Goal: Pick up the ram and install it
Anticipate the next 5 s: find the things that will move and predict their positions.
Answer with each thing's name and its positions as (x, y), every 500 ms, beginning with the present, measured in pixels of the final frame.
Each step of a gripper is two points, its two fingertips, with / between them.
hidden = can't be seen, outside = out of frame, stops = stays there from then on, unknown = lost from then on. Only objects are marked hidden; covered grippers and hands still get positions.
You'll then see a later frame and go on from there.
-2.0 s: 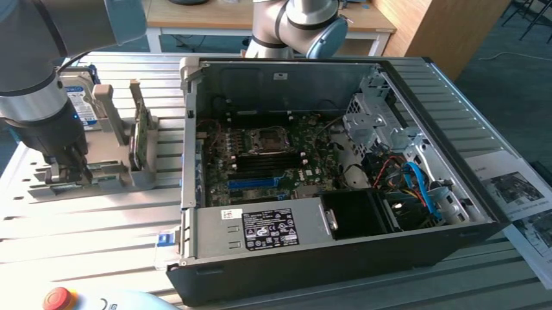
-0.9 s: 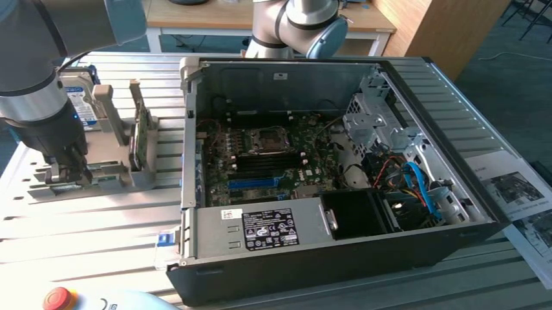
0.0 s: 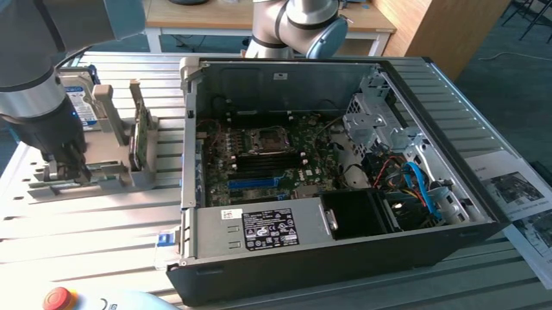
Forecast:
green RAM stick: (73, 183) (70, 179) (67, 175) (64, 171) (61, 167) (57, 163) (54, 158) (50, 153) (46, 148) (41, 143) (37, 138)
gripper: (84, 179)/(84, 180) (82, 175)/(81, 176) (79, 171)/(79, 172) (77, 167)/(77, 168) (74, 163)/(74, 164) (71, 158)/(70, 159) (67, 153)/(67, 154) (65, 149)/(64, 150) (62, 145)/(62, 146) (58, 139)/(58, 140) (54, 133)/(54, 134)

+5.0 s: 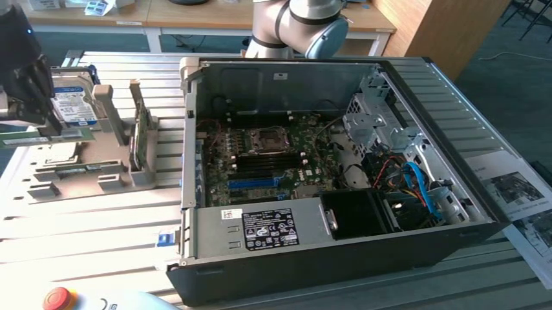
green RAM stick: (37, 138) (33, 133) (28, 127) (24, 121) (20, 115) (16, 110) (12, 104) (9, 101) (9, 101) (11, 101) (15, 101)
gripper: (54, 133)/(54, 134) (51, 128)/(51, 129) (47, 123)/(47, 123) (44, 117)/(43, 118) (40, 112)/(40, 112) (36, 105)/(36, 106) (32, 99)/(32, 100) stops

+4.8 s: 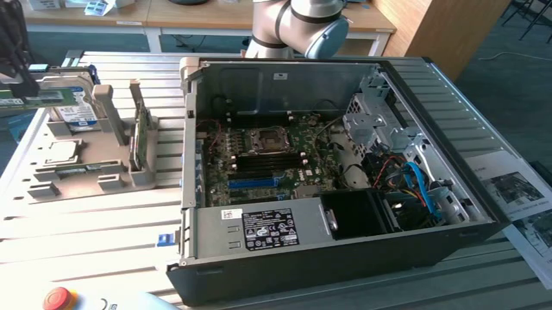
green RAM stick: (12, 101) (20, 101) (28, 101) (36, 102) (45, 102) (53, 103) (62, 104) (71, 105) (81, 105) (90, 106) (100, 106)
gripper: (32, 96)/(31, 97) (37, 96)/(37, 97) (46, 97)/(45, 98) (54, 98)/(53, 99) (62, 99)/(62, 100) (71, 99)/(70, 100) (80, 100)/(79, 101) (88, 101)/(88, 102) (98, 101)/(97, 102) (107, 102)/(107, 103) (116, 103)/(116, 104)

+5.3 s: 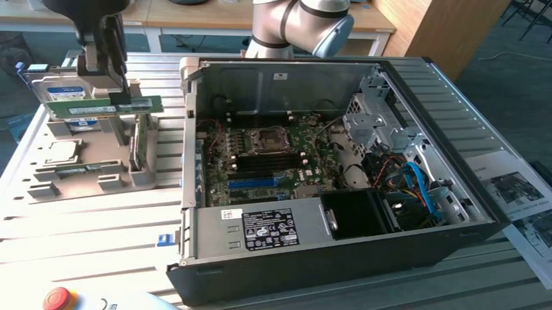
green RAM stick: (106, 107) (116, 107) (128, 108) (142, 109) (156, 110) (170, 110) (184, 111) (197, 112) (211, 112) (226, 113) (241, 114)
gripper: (122, 103)/(121, 104) (131, 104)/(131, 105) (140, 104)/(140, 105) (150, 105)/(150, 106) (160, 106)/(160, 107) (170, 106)/(170, 107) (197, 107)/(197, 108) (209, 108)/(209, 109) (224, 108)/(224, 109) (239, 109)/(239, 110) (254, 110)/(254, 111)

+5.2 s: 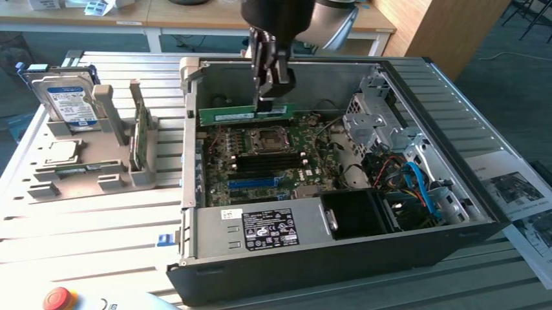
green RAM stick: (247, 115) (261, 115) (273, 116) (280, 116) (281, 116) (281, 116) (282, 116) (282, 115) stops
gripper: (260, 110)/(260, 111) (274, 110)/(275, 111) (288, 111)/(288, 112) (295, 111)/(296, 112) stops

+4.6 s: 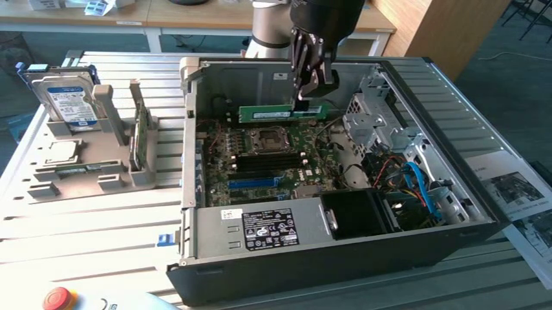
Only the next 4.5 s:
green RAM stick: (283, 113) (284, 111) (284, 109) (284, 107) (284, 104) (284, 101) (284, 99) stops
gripper: (297, 109)/(297, 110) (297, 107)/(298, 108) (297, 105)/(297, 106) (297, 102)/(297, 103) (296, 100)/(296, 100) (296, 97)/(296, 98) (296, 95)/(296, 95) stops

